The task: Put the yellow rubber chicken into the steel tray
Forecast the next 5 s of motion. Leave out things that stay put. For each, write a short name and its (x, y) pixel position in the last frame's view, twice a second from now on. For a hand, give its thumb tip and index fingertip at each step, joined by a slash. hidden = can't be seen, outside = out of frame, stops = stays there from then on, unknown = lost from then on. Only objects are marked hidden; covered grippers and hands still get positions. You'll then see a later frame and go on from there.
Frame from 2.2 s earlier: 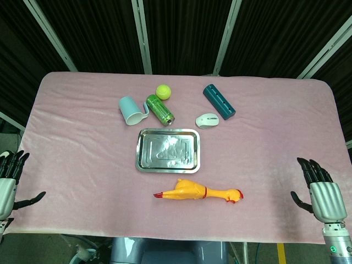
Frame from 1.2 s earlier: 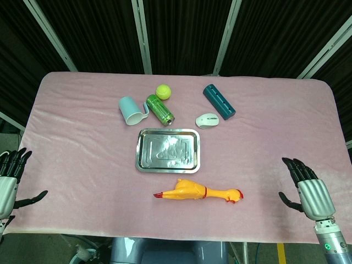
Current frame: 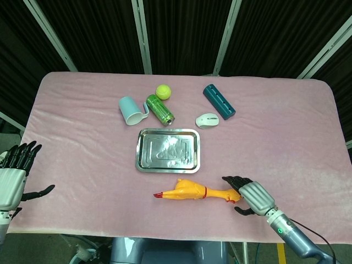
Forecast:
yellow rubber chicken: (197, 191) (197, 191) (197, 191) (197, 191) (196, 190) (199, 184) (198, 171) (195, 160) (192, 161) (189, 161) (189, 160)
left robot hand: (54, 185)/(41, 145) (53, 185)/(40, 145) (51, 185)/(38, 145) (51, 185)/(38, 146) (55, 186)/(44, 147) (68, 187)/(62, 149) (100, 182)/(100, 143) (135, 174)/(139, 136) (161, 170)/(164, 134) (178, 171)/(181, 141) (180, 164)/(179, 146)
right robot hand: (235, 207)/(222, 178) (222, 203)/(208, 176) (213, 200)/(200, 177) (209, 197)/(201, 181) (208, 194)/(203, 183) (214, 189)/(210, 178) (213, 178)/(210, 166) (211, 167)/(207, 155) (208, 168)/(204, 156) (204, 168)/(201, 156) (204, 167)/(200, 155)

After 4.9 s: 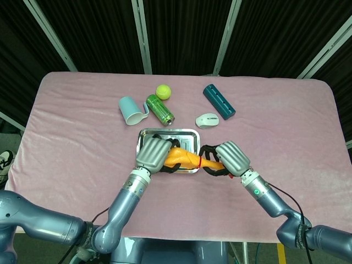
yellow rubber chicken: (189, 161) (189, 160) (191, 157) (192, 158) (193, 160) (194, 160) (196, 158) (191, 156) (171, 152) (167, 146) (173, 150)
left robot hand: (180, 164)/(179, 146) (181, 163)/(179, 146) (178, 168)/(179, 127) (179, 164)/(182, 139) (180, 163)/(182, 146) (181, 164)/(183, 145) (174, 163)/(177, 127) (146, 163)/(142, 118) (102, 175)/(92, 130) (90, 177)/(78, 133) (89, 174)/(76, 131)
right robot hand: (203, 167)/(200, 155) (205, 167)/(201, 155) (207, 164)/(203, 152) (206, 165)/(203, 154) (206, 168)/(204, 156) (207, 166)/(205, 155) (212, 166)/(208, 154) (207, 163)/(203, 152) (186, 157)/(183, 146) (181, 152)/(178, 141) (184, 153)/(176, 128)

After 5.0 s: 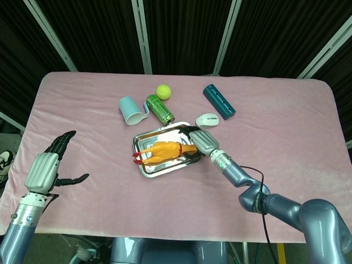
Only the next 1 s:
left robot hand: (89, 174)/(76, 131) (86, 172)/(72, 128) (62, 168)/(43, 127)
right robot hand: (184, 153)/(176, 128) (193, 155)/(184, 119) (249, 135)/(249, 113)

